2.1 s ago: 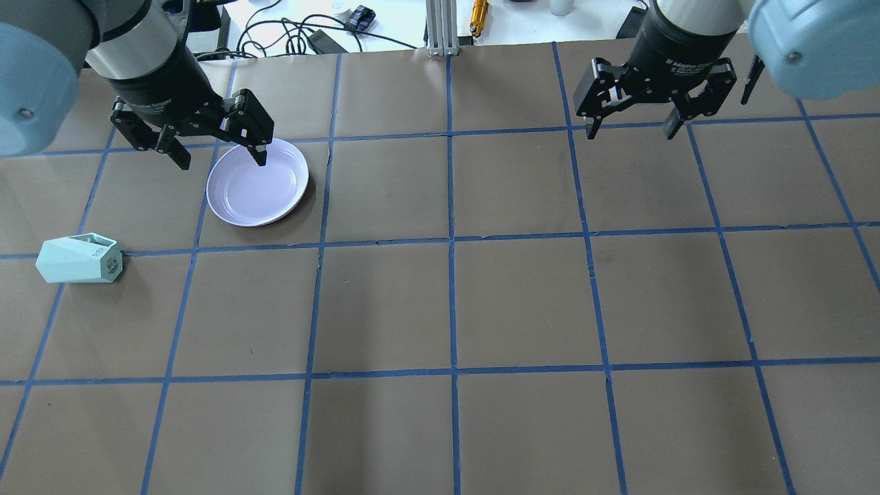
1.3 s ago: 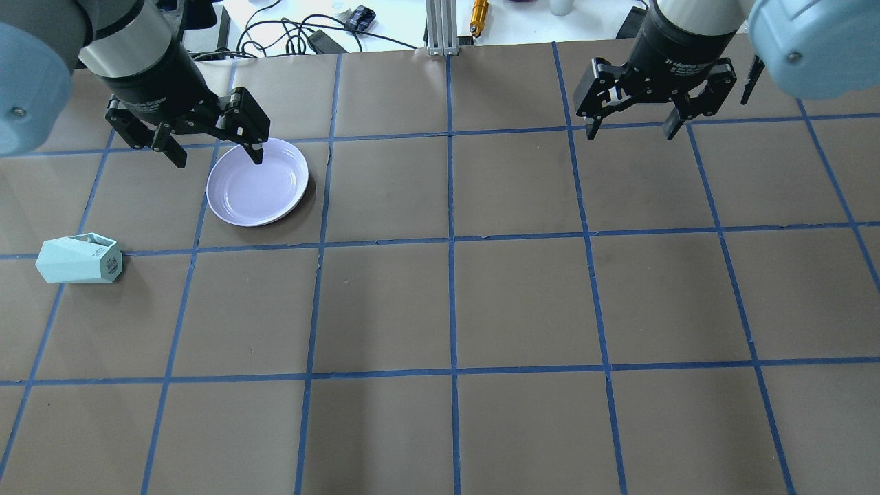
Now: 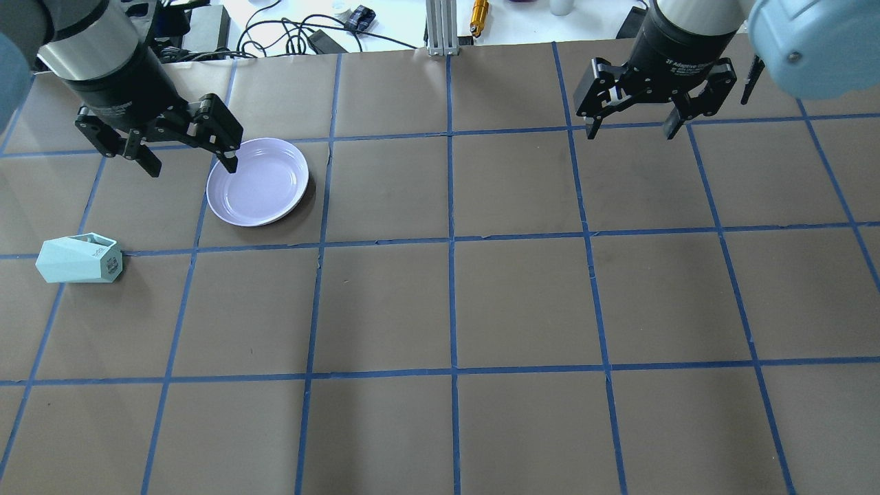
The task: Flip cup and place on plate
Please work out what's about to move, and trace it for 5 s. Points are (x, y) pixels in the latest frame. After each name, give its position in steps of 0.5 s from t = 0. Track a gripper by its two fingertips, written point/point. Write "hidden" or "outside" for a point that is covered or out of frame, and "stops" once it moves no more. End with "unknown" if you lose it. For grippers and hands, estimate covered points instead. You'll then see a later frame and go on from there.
left gripper: (155, 175)/(234, 170) (61, 193)/(133, 188) (11, 212)/(57, 210) (1, 227)/(36, 224) (2, 239)/(30, 234) (7, 252)/(29, 243) (24, 263)/(42, 247) (36, 263)/(53, 249) (49, 261)/(63, 250) (64, 260)/(72, 252) (69, 259)/(76, 254)

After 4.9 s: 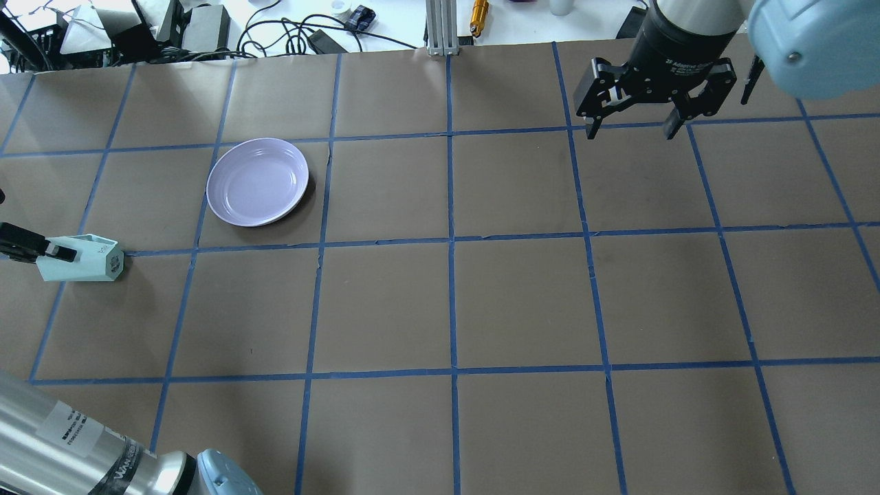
mint green hexagonal cup: (81, 258) (82, 255) (84, 244) (81, 218) (90, 195) (122, 180) (159, 167) (192, 157) (214, 156) (228, 163) (239, 168)
left gripper: (70, 260)/(77, 254) (66, 256)/(73, 251) (64, 243)/(70, 238) (62, 217)/(68, 212) (73, 186)/(81, 182) (110, 170)/(120, 166) (154, 157)/(165, 154) (192, 147)/(205, 146) (215, 150)/(228, 150) (231, 160)/(242, 160) (243, 167)/(254, 167)

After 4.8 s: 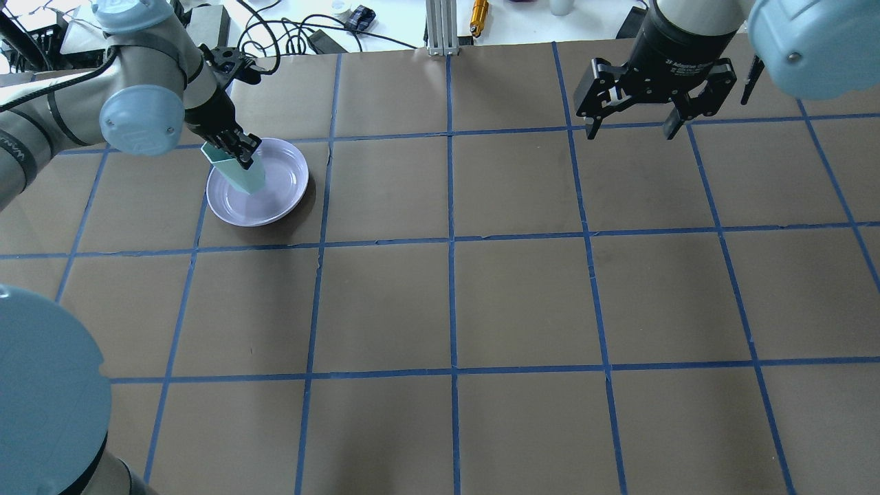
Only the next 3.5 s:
left gripper: (239, 165)/(250, 165) (247, 170)/(258, 170) (252, 175)/(267, 177) (229, 159)/(272, 172) (213, 145)/(270, 156) (196, 142)/(266, 149) (184, 170)/(261, 173) (184, 186)/(263, 187)

